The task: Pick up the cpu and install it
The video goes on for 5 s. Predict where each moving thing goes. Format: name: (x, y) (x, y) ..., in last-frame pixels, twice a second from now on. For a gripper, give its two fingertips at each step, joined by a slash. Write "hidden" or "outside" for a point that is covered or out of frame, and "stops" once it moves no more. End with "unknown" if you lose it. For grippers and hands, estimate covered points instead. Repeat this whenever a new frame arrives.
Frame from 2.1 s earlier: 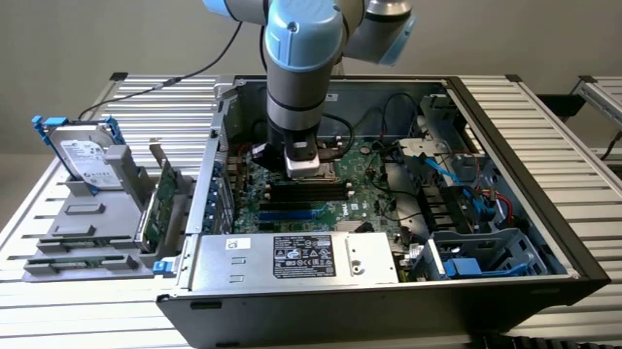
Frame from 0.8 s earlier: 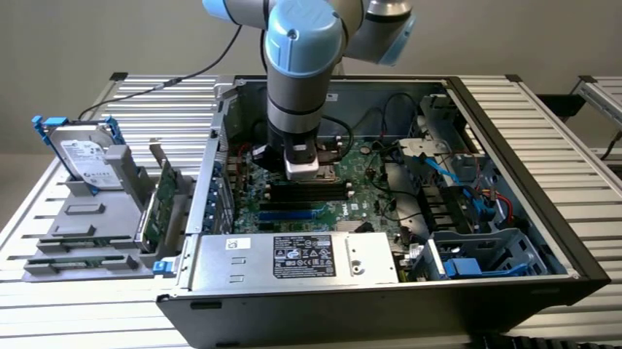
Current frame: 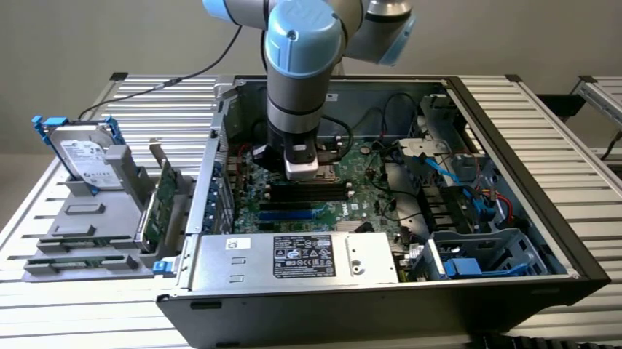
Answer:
gripper: (288, 178)/(288, 178) (288, 178)/(288, 178) (289, 178)/(289, 178) (289, 178)/(290, 178) (289, 178)/(290, 178) (289, 176)/(290, 176) (289, 173)/(290, 173) (289, 167)/(290, 167) (290, 161)/(290, 161) (292, 157)/(292, 157) (294, 157)/(294, 156)

